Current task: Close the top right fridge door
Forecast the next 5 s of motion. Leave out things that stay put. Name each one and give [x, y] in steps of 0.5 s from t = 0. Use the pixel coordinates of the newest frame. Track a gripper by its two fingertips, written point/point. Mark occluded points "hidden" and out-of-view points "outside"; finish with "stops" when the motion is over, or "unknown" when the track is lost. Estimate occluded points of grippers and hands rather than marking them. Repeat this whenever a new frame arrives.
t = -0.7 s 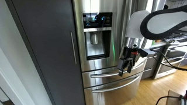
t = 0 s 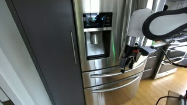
gripper: [130, 69]/[122, 73] [144, 50]/[137, 55] [144, 50]/[137, 55] [153, 39]/[146, 46] [157, 29]/[151, 37] [153, 26]/[149, 33] [152, 26]/[147, 33] [148, 24]/[143, 31] [145, 22]/[140, 28] [141, 22]/[135, 27] [135, 22]/[130, 27]

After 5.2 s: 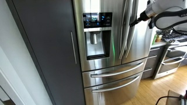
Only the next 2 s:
gripper: [136, 22]/[130, 27] [137, 21]/[131, 25] [146, 17]/[139, 21] [162, 12]/[155, 17] [172, 8]/[165, 12]

